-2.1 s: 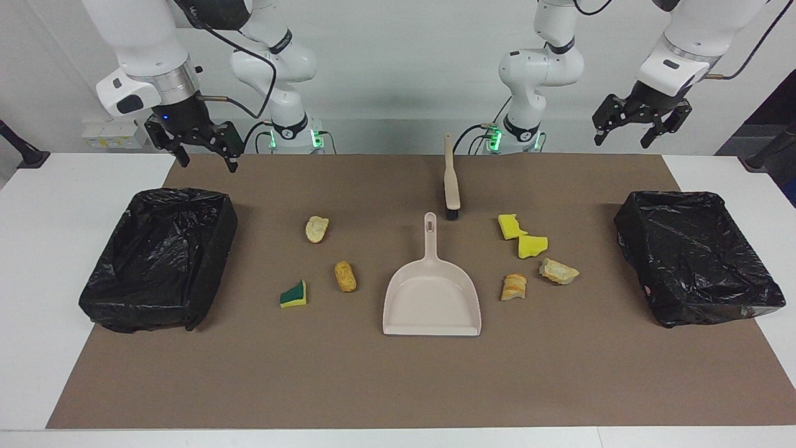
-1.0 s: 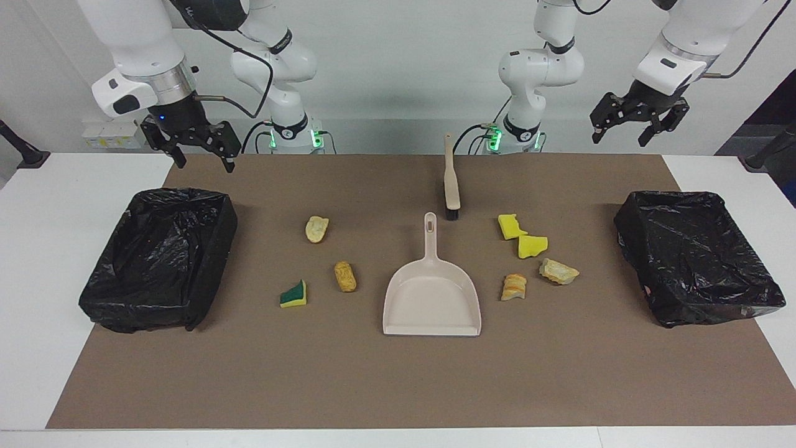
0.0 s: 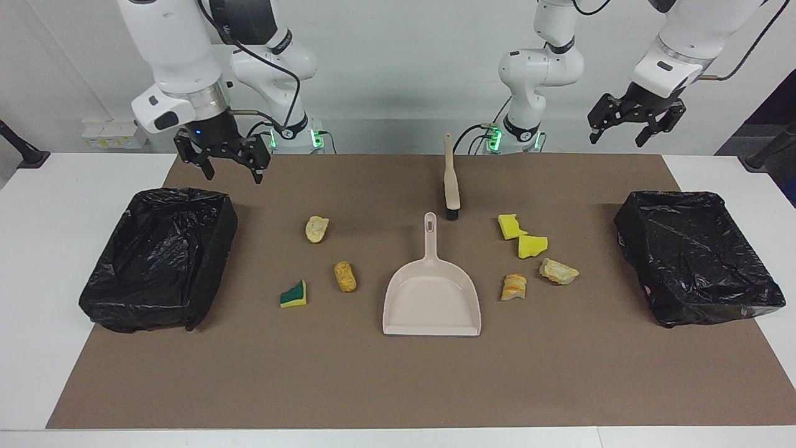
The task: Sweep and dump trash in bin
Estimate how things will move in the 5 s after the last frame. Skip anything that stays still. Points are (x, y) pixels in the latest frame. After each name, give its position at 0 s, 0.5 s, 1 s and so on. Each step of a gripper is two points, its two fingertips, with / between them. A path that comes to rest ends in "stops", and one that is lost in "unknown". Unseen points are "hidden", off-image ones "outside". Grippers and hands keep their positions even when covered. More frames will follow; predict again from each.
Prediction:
beige dustpan: (432, 291) (432, 291) (432, 291) (432, 291) (432, 291) (432, 291) (432, 291) (433, 293) (442, 298) stops
beige hand brush with black bristles: (451, 183) (451, 183) (451, 183) (451, 183) hidden (451, 183) (452, 183) (460, 182) (503, 181) (569, 195) (612, 217)
robot's left gripper: (596, 140)/(638, 143) (560, 133)/(599, 136) (496, 132)/(530, 135) (458, 143)/(489, 146) (440, 148)/(469, 149) (434, 157)/(462, 158) (445, 158)/(453, 159) (452, 154)/(459, 154) (497, 145)/(505, 145) (551, 158)/(560, 158) (597, 200)/(605, 198)
robot's right gripper: (210, 176)/(255, 180) (304, 222)/(346, 229) (373, 254)/(412, 260) (402, 250)/(439, 254) (414, 250)/(450, 252) (415, 245)/(450, 246) (418, 239)/(445, 239) (426, 241)/(438, 241) (421, 247)/(432, 245) (403, 262)/(413, 256) (390, 266)/(397, 258)

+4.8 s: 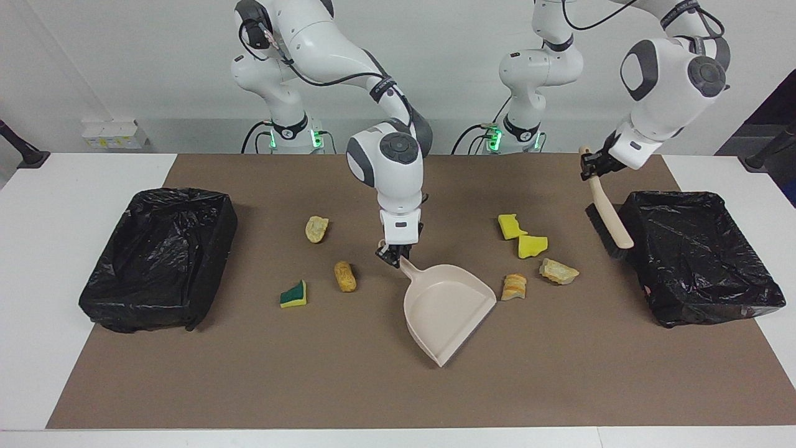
beige dustpan: (442, 304) (439, 301) (435, 282) (435, 280) (433, 279) (429, 275) (427, 269) (425, 265) stops
beige hand brush with black bristles: (604, 210) (619, 224) (591, 245) (562, 250) (523, 249) (491, 249) (524, 238) (532, 221) (513, 208) (493, 204) (480, 216)
yellow sponge piece: (510, 225) (510, 225) (510, 225) (510, 225) (505, 222) (499, 222) (498, 219) (497, 219) (493, 222) (479, 227) (455, 233)
yellow sponge piece: (532, 246) (532, 246) (532, 246) (532, 246) (501, 240) (478, 235) (480, 238) (480, 238) (479, 238) (465, 240) (436, 246)
pale bread chunk: (558, 271) (558, 271) (558, 271) (540, 271) (504, 266) (475, 261) (477, 263) (478, 263) (477, 263) (475, 263) (466, 264)
orange striped croissant piece: (514, 287) (514, 287) (514, 287) (514, 287) (496, 289) (477, 291) stops
robot's left gripper: (584, 177)/(592, 176) (592, 208)/(600, 207) (576, 213)/(584, 212) (549, 219)/(557, 219) (503, 221)/(511, 221) (479, 218)/(487, 219) (506, 208)/(514, 207) (508, 175)/(515, 171) (488, 166)/(495, 162) (460, 185)/(467, 182) (451, 201)/(459, 199)
robot's right gripper: (396, 266)/(404, 259) (385, 264)/(391, 255) (385, 262)/(388, 252) (384, 263)/(387, 253) (382, 266)/(386, 256) (378, 269)/(379, 259) (376, 269)/(376, 260) stops

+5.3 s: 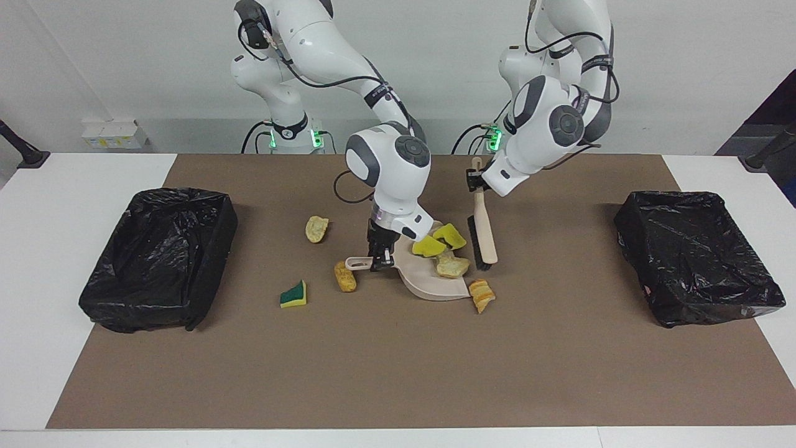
beige dustpan: (424, 261) (424, 261) (424, 261) (424, 261) (424, 261) (424, 261) (423, 261) (422, 261) (374, 253) (300, 241) (196, 226)
beige hand brush with black bristles: (481, 221) (503, 245) (521, 277) (504, 270) (495, 254) (472, 237) (472, 232) (479, 231) (475, 216) (467, 193) (468, 196)
yellow sponge piece: (449, 235) (449, 235) (449, 235) (449, 235) (449, 235) (443, 234) (437, 233) (437, 233) (395, 224) (330, 211) (235, 198)
yellow sponge piece: (428, 246) (428, 246) (428, 246) (428, 246) (427, 246) (420, 244) (415, 244) (414, 244) (371, 234) (304, 218) (208, 203)
pale bread chunk: (453, 265) (453, 265) (453, 265) (453, 265) (446, 264) (425, 263) (415, 265) (414, 265) (367, 257) (293, 244) (189, 226)
orange striped croissant piece: (481, 295) (481, 295) (480, 294) (478, 289) (471, 276) (452, 267) (442, 266) (442, 266) (397, 259) (328, 249) (221, 237)
robot's left gripper: (475, 190)/(484, 190) (526, 223)/(535, 225) (526, 249)/(535, 252) (514, 228)/(523, 232) (488, 207)/(497, 209) (462, 199)/(470, 201) (464, 200)/(472, 201) (488, 188)/(497, 188) (484, 166)/(493, 166) (459, 161)/(467, 161) (460, 167)/(468, 167)
robot's right gripper: (374, 270)/(371, 261) (374, 270)/(371, 261) (374, 270)/(371, 261) (374, 270)/(371, 261) (374, 270)/(371, 261) (374, 270)/(371, 261) (373, 271)/(370, 261) (368, 273)/(366, 263) (330, 266)/(330, 256) (233, 245)/(235, 233) (122, 222)/(130, 211)

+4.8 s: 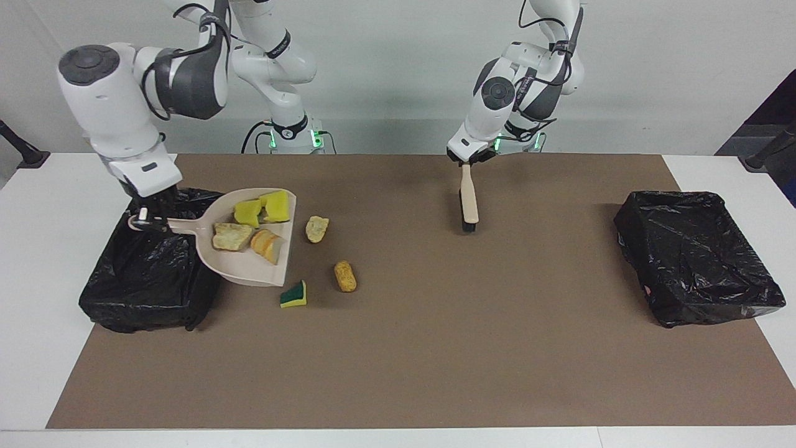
beige dustpan: (238, 235) (152, 215) (116, 209) (110, 216) (126, 241) (110, 232) (102, 224) (161, 240) (219, 262) (255, 273) (348, 299)
yellow sponge piece: (276, 205) (191, 191) (157, 187) (154, 198) (197, 224) (199, 227) (198, 228) hidden hidden hidden (198, 228)
yellow sponge piece: (249, 212) (165, 194) (130, 189) (129, 196) (183, 229) (184, 233) (183, 236) hidden (183, 236) stops
pale bread chunk: (233, 236) (142, 215) (106, 207) (106, 211) (166, 242) (169, 247) (164, 251) hidden (162, 251) stops
orange striped croissant piece: (266, 245) (174, 228) (137, 222) (133, 231) (187, 265) (189, 266) (189, 266) hidden hidden hidden (189, 266)
robot's left gripper: (460, 165)/(467, 166) (458, 169)/(466, 169) (455, 170)/(469, 170) (457, 179)/(486, 177) (513, 193)/(543, 192) (568, 192)/(601, 193) (590, 191)/(627, 193) (607, 153)/(647, 156) (613, 151)/(654, 152) stops
robot's right gripper: (167, 234)/(172, 222) (80, 208)/(89, 197) (25, 188)/(35, 179) (43, 206)/(52, 196) (57, 215)/(64, 204) (34, 196)/(41, 184) (21, 180)/(29, 168) (87, 195)/(98, 186) (188, 214)/(202, 209) (285, 239)/(299, 237) (345, 240)/(359, 241)

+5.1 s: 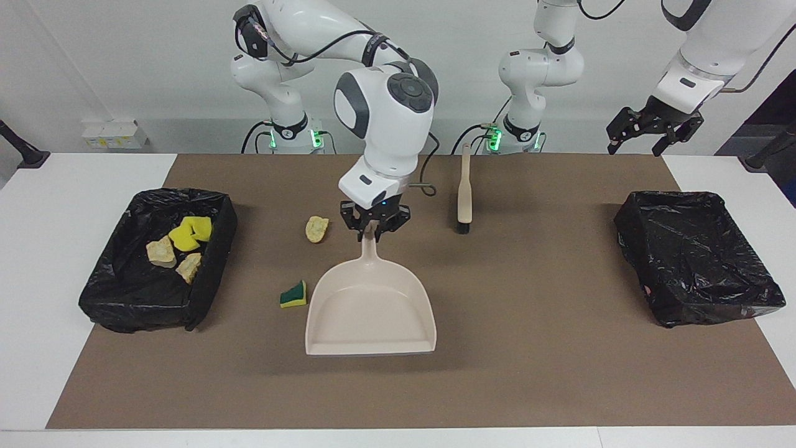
beige dustpan: (369, 305) (398, 302) (449, 298) (454, 295) stops
robot's right gripper: (365, 239)/(379, 240) (407, 251)/(419, 252) (437, 246)/(449, 246) (443, 241)/(455, 241) (444, 242)/(456, 242) (442, 240)/(464, 240) (449, 210)/(484, 211) (469, 176)/(502, 176) (453, 161)/(482, 162) (454, 162)/(478, 162) (455, 163)/(473, 163)

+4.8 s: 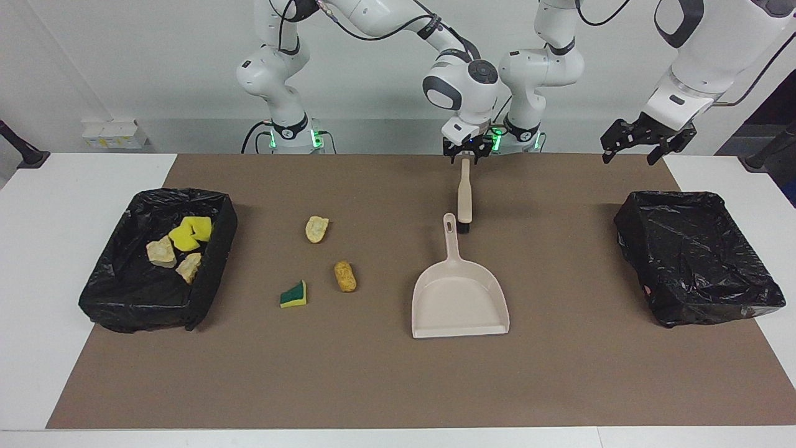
beige dustpan: (459, 291) (459, 291) (459, 291) (459, 291) (459, 291) (459, 291) (459, 291) (459, 291) (459, 291) (459, 291) (441, 295)
beige hand brush with black bristles: (464, 194) (464, 194) (465, 194) (453, 186) (422, 179) (376, 177) (339, 183) (319, 202) (314, 231) (315, 256) (285, 265)
small pale yellow food scrap: (317, 229) (317, 229) (317, 229) (317, 229) (317, 229) (317, 229) (317, 229) (318, 230) (325, 247) (330, 268) (329, 267)
robot's left gripper: (608, 160)/(649, 161) (608, 160)/(649, 161) (613, 166)/(655, 167) (613, 169)/(655, 169) (603, 175)/(644, 175) (566, 198)/(606, 199) (480, 237)/(518, 241) (436, 237)/(470, 243) (433, 228)/(466, 234) (436, 230)/(454, 233) (446, 233)/(458, 236)
robot's right gripper: (453, 162)/(475, 163) (458, 165)/(474, 166) (461, 169)/(469, 169) (460, 170)/(468, 170) (427, 143)/(434, 146) (392, 151)/(398, 155) (362, 156)/(367, 162) (346, 184)/(351, 191) (343, 203)/(348, 209) (343, 232)/(349, 238) (310, 227)/(318, 232)

